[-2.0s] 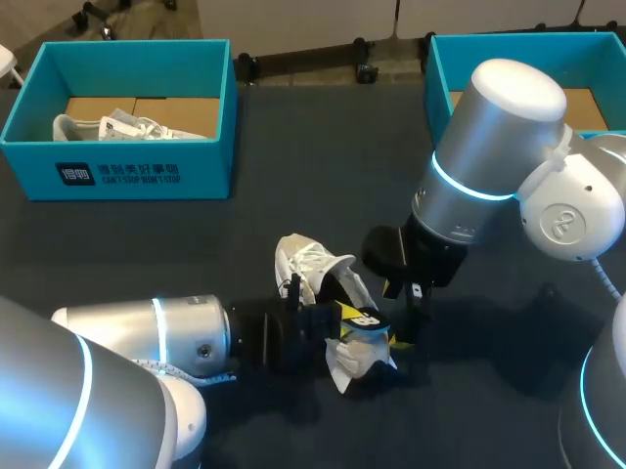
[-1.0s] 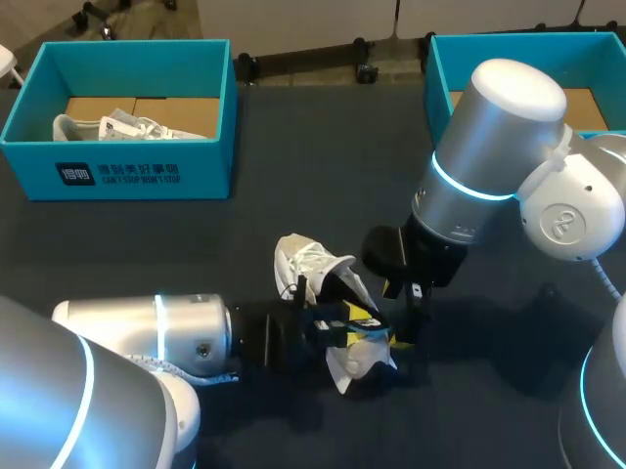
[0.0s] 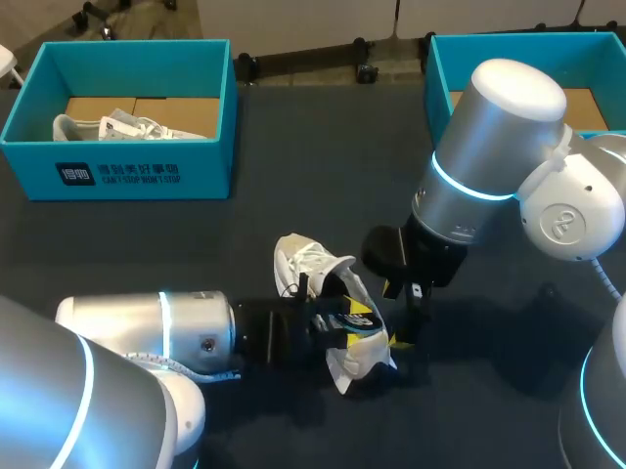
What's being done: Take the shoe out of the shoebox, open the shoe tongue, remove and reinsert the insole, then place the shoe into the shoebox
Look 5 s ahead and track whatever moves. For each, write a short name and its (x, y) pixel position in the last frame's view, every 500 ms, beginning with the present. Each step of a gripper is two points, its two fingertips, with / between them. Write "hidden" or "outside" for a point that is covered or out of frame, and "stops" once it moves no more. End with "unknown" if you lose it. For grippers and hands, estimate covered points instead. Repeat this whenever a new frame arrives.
robot's left gripper: (368, 312)/(367, 329) (364, 325)/(364, 328) (359, 318)/(359, 321) (365, 314)/(362, 333) (351, 310)/(347, 331) (336, 315)/(331, 335) (323, 316)/(316, 335) (317, 298)/(308, 314) (316, 285)/(316, 286) (321, 283)/(320, 283) (313, 291)/(312, 291)
robot's right gripper: (395, 346)/(390, 301) (395, 346)/(390, 301) (395, 346)/(390, 301) (395, 346)/(390, 301) (395, 346)/(390, 301) (395, 346)/(390, 301) (420, 334)/(410, 291) (470, 313)/(454, 270) (478, 316)/(461, 272) (479, 316)/(462, 272) (521, 303)/(499, 261)

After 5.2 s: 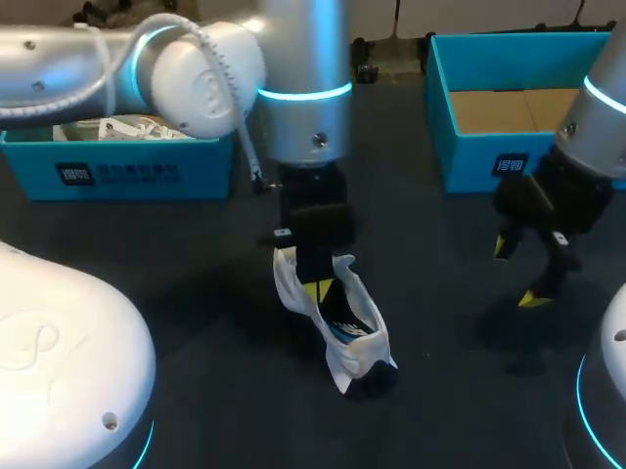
robot's left gripper: (316, 298)/(315, 298) (330, 306)/(329, 306) (335, 326)/(334, 326) (342, 331)/(341, 331) (345, 346)/(344, 346) (351, 341)/(350, 341) (340, 350)/(339, 350) (349, 345)/(348, 345) (350, 347)/(349, 347) (360, 363)/(359, 363) (352, 343)/(351, 343)

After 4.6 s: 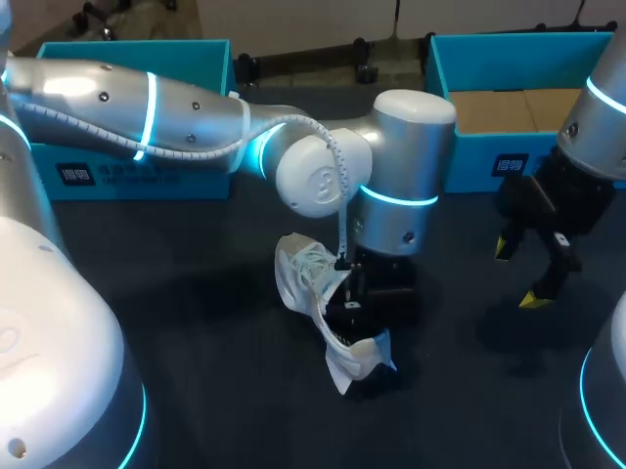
robot's left gripper: (361, 360)/(360, 360) (348, 339)/(347, 340) (348, 346)/(347, 346) (354, 336)/(354, 336) (351, 320)/(350, 321) (339, 312)/(338, 313) (357, 311)/(328, 329) (358, 298)/(318, 322) (349, 283)/(308, 305) (346, 272)/(305, 294) (337, 249)/(297, 273)

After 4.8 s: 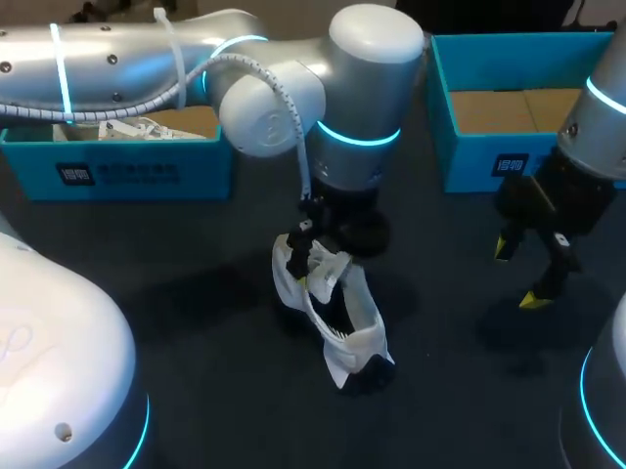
robot's left gripper: (341, 260)/(302, 283) (336, 243)/(293, 266) (314, 217)/(282, 233) (316, 250)/(302, 257) (333, 277)/(319, 283) (343, 283)/(326, 289) (330, 279)/(314, 285) (345, 285)/(327, 292) (349, 296)/(331, 302) (347, 280)/(319, 291) (349, 274)/(305, 302)

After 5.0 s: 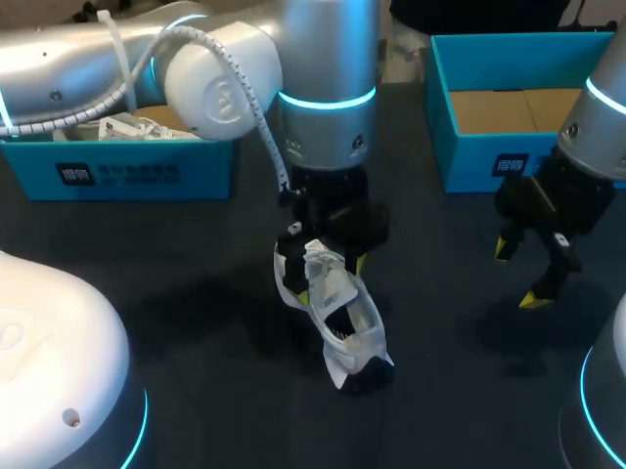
white sneaker with black heel: (333, 309) (333, 309) (333, 309) (333, 309) (333, 309) (333, 309) (333, 309) (333, 309) (333, 309) (326, 291) (303, 231)
black insole: (335, 311) (335, 311) (335, 311) (335, 311) (335, 311) (335, 311) (335, 311) (335, 311) (335, 312) (329, 295) (304, 237)
robot's left gripper: (349, 274)/(305, 302) (346, 273)/(304, 304) (347, 285)/(328, 327) (348, 291)/(355, 339) (352, 311)/(363, 357) (357, 333)/(379, 377) (360, 342)/(385, 388) (361, 349)/(386, 389) (362, 363)/(375, 383) (362, 360)/(367, 369) (327, 303)/(330, 312)

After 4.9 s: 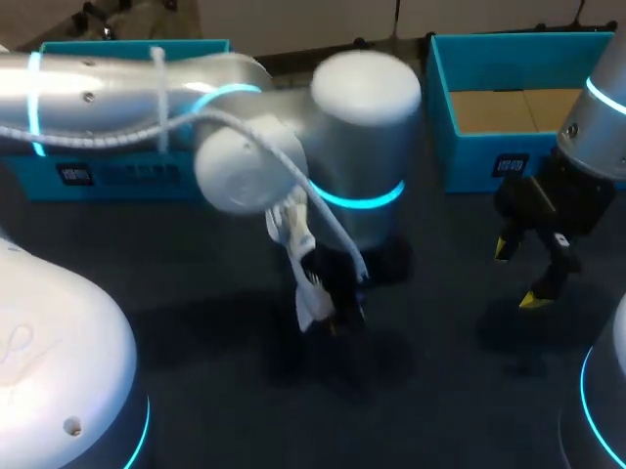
white sneaker with black heel: (312, 249) (266, 160) (222, 121) (185, 75) (136, 35) (98, 11) (88, 7) (88, 7) (92, 9) (95, 16) (98, 22)
black insole: (314, 254) (266, 167) hidden hidden hidden hidden hidden hidden hidden hidden hidden
robot's left gripper: (335, 318)/(338, 327) (284, 227)/(287, 235) (223, 172)/(224, 179) (194, 136)/(194, 143) (121, 67)/(121, 73) (67, 39)/(64, 45) (64, 35)/(60, 41) (30, 31)/(22, 35) (22, 25)/(11, 28) (9, 25)/outside (3, 19)/outside

